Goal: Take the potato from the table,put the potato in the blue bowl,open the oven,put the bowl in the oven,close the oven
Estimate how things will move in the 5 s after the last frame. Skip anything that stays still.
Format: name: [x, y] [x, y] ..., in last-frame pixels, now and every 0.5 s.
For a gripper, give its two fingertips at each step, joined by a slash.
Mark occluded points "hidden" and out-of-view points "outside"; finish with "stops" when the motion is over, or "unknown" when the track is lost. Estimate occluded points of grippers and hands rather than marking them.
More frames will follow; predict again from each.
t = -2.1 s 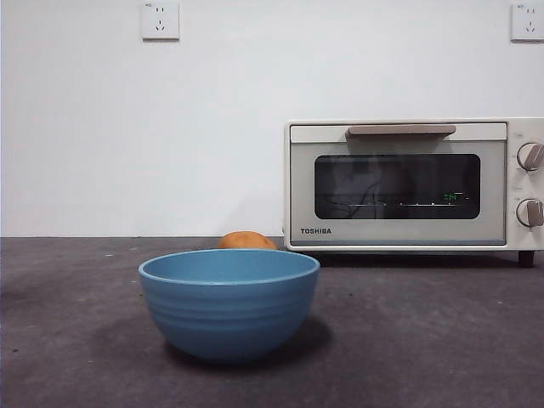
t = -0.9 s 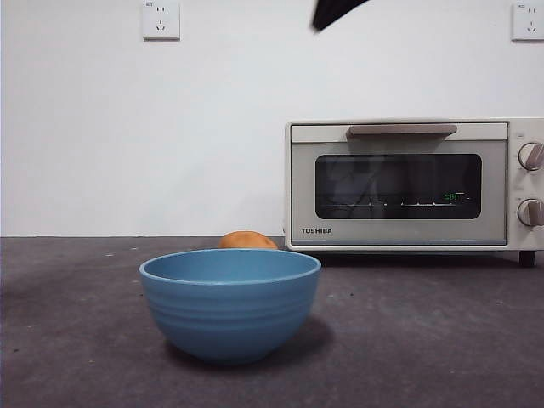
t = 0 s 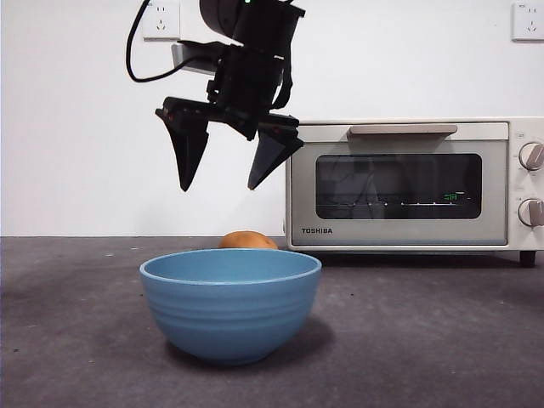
potato: [247, 252] [247, 252] [246, 252] [245, 244] [277, 96] [327, 16] [317, 84] [240, 210] [232, 289] [240, 290] [241, 291]
left gripper: outside outside outside outside outside outside outside [3, 70]/[3, 70] [6, 69]/[6, 69] [111, 48]/[111, 48] [282, 47]/[282, 47]
right gripper: [184, 190]/[252, 189] [201, 250]/[264, 237] [209, 270]/[267, 258] [232, 259]/[272, 258] [259, 112]/[307, 124] [302, 27]/[352, 60] [284, 99]/[340, 138] [206, 234]/[275, 252] [180, 226]/[283, 257] [370, 41]/[435, 81] outside

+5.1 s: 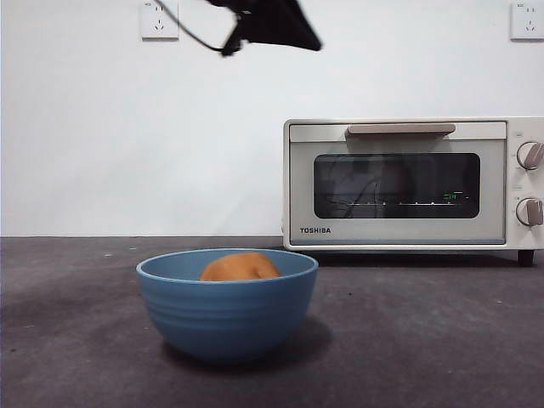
toaster oven door: [398, 184] [398, 184] [398, 184] [403, 184] [408, 187] [415, 206] [418, 219] [421, 254] stops
left gripper: [320, 48]/[320, 48] [374, 91]/[374, 91] [381, 124]/[381, 124] [404, 129]/[404, 129] [419, 139]/[419, 139] [454, 183]/[454, 183] [455, 212]/[455, 212] [452, 218]/[452, 218] outside outside outside

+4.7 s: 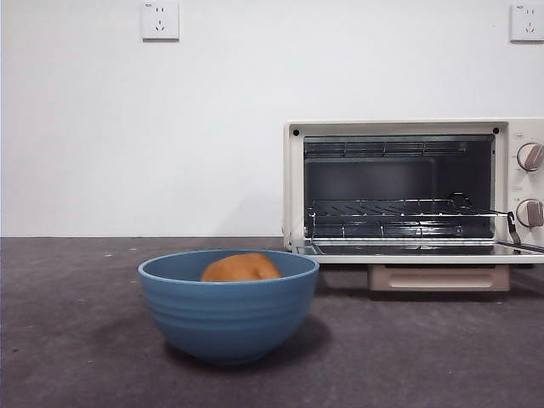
potato: [241, 291] [241, 291] [241, 291] [241, 291] [253, 287] [278, 196] [374, 170] [421, 168] [432, 178] hidden hidden
blue bowl: [230, 304] [230, 304] [230, 304] [230, 304] [244, 298] [273, 205] [370, 178] [417, 175] [433, 187] stops
right gripper: outside [395, 0]/[425, 20] [321, 106]/[367, 126] [285, 231]/[342, 244] [315, 296]/[325, 297] [332, 201]/[339, 203] [419, 177]/[422, 179] [460, 174]/[464, 176] [462, 174]/[479, 177] [463, 172]/[490, 174] [484, 69]/[517, 75]

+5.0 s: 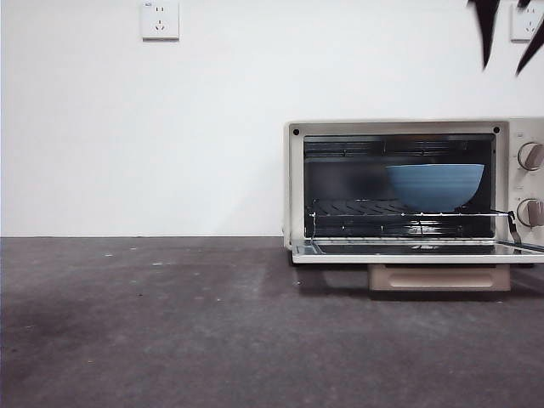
blue bowl: [435, 187] [435, 187] [435, 187] [435, 187] [435, 187] [435, 186] [435, 182] [432, 177] [422, 174] [414, 179] [413, 180]
toaster oven door: [421, 254] [421, 254] [421, 254] [421, 254] [421, 254] [421, 252] [423, 240] [421, 225] [411, 192] [399, 185] [397, 184]
left gripper: outside [118, 9]/[118, 9] [234, 159]/[236, 156] [264, 222]/[266, 220] [289, 273]/[291, 270] [297, 278]/[300, 275] [304, 263]/[307, 261] [311, 249]/[314, 247] [328, 191]/[330, 189] [313, 166]/[315, 164] [311, 126]/[313, 124]

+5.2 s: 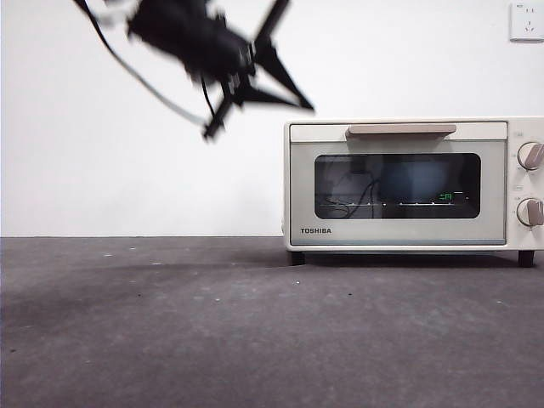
right gripper: outside outside outside outside outside outside outside [498, 73]/[501, 73] [487, 63]/[491, 63] stops

